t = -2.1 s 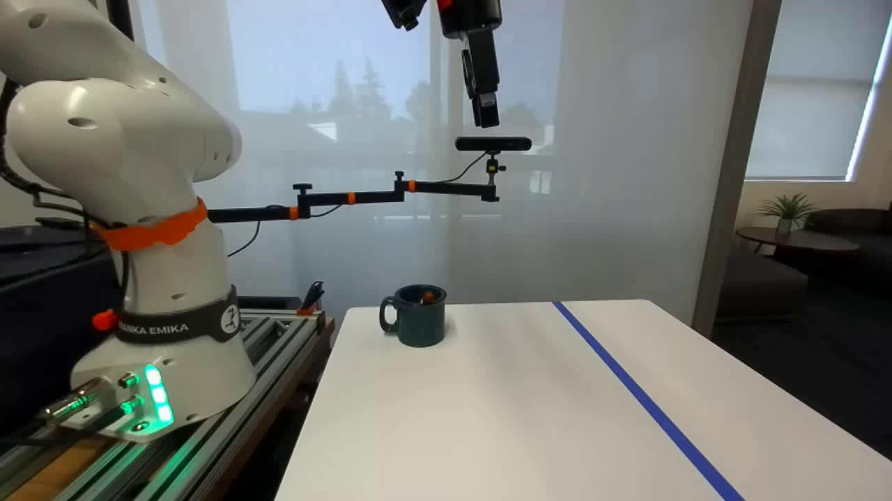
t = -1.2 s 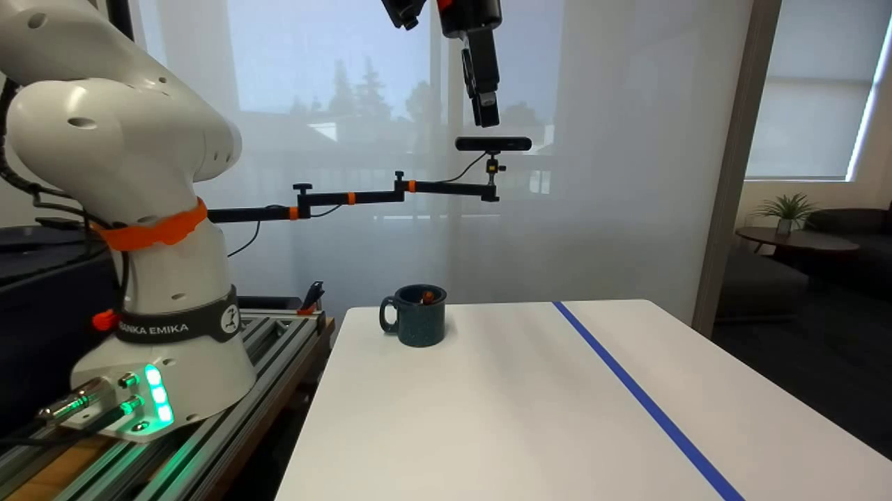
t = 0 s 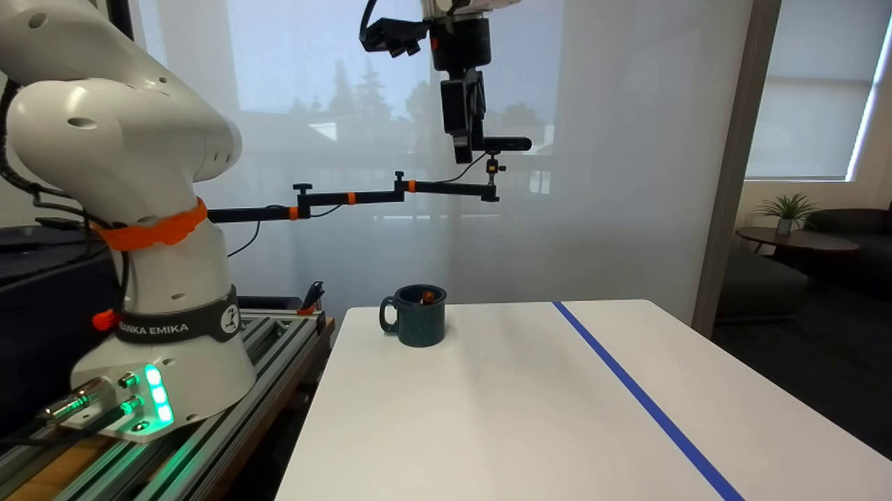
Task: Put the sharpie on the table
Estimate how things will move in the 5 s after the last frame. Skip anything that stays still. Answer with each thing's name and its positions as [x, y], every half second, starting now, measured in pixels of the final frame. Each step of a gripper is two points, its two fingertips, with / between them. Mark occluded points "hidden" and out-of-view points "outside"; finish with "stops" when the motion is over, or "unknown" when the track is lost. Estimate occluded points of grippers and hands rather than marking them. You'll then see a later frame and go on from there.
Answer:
gripper: [466, 163]/[476, 148] [432, 188]/[463, 169] [448, 184]/[481, 163] [457, 203]/[491, 181] [448, 223]/[483, 203] [418, 224]/[454, 211] [417, 219]/[456, 207] [419, 224]/[459, 213] stops

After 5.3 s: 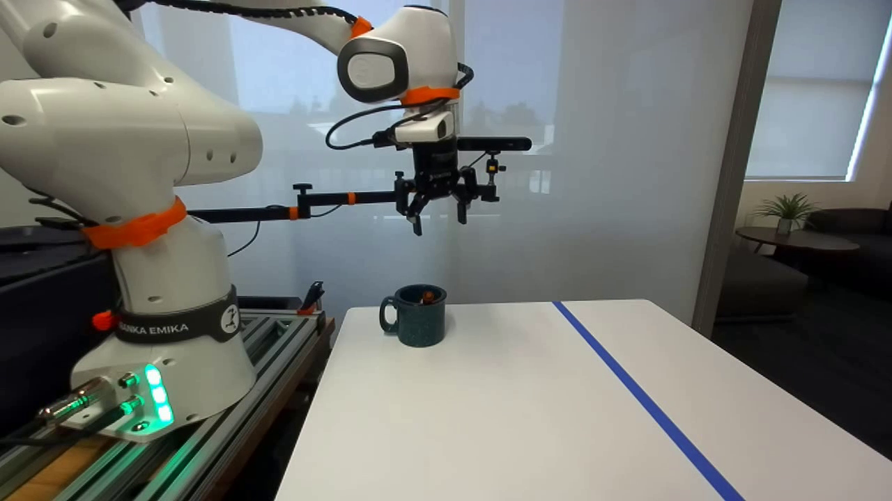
red marker: [424, 310] [424, 310] [424, 310] [424, 310] [424, 310] [424, 310] [424, 310] [427, 306] [436, 296] [447, 285] [460, 275]
gripper: [419, 236]/[460, 225] [421, 257]/[463, 247] [415, 274]/[457, 267] [408, 284]/[450, 277] [405, 291]/[444, 284] [413, 302]/[434, 299] [422, 304]/[430, 302] [426, 300]/[435, 299] [439, 289]/[447, 287] [448, 279]/[457, 276] [458, 264]/[467, 262]

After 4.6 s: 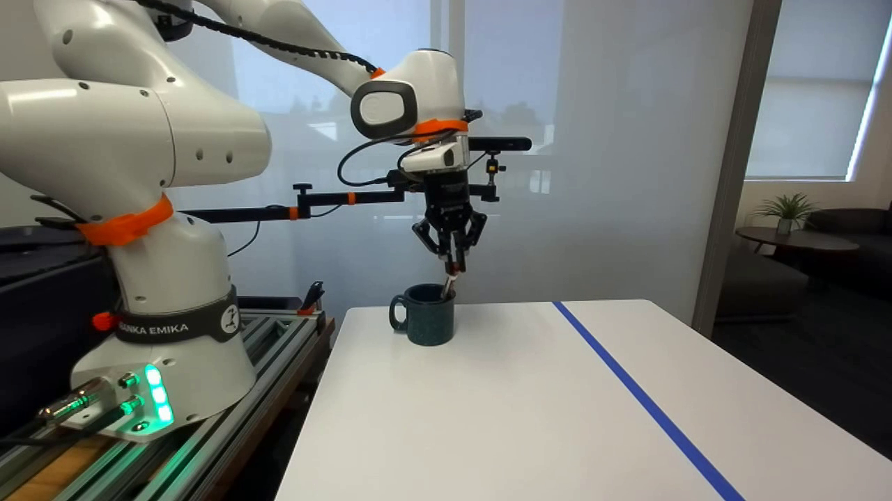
red marker: [449, 283] [463, 273] [480, 276] [490, 288] [493, 308] [496, 330] [498, 352] [497, 362] stops
gripper: [450, 276]/[459, 274] [462, 262]/[471, 260] [482, 263]/[492, 261] [488, 284]/[498, 282] [497, 309]/[507, 306] [493, 330]/[503, 328] [497, 358]/[507, 355] [500, 386]/[522, 378] [496, 375]/[542, 356] [511, 360]/[558, 338] [517, 325]/[563, 305]

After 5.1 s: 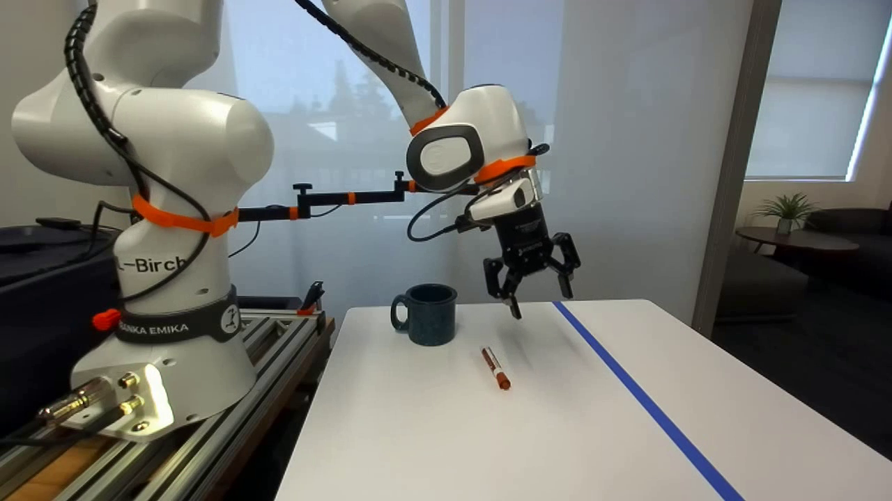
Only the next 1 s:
gripper: [517, 318]/[563, 299] [529, 253]/[573, 234] [533, 238]/[577, 218]

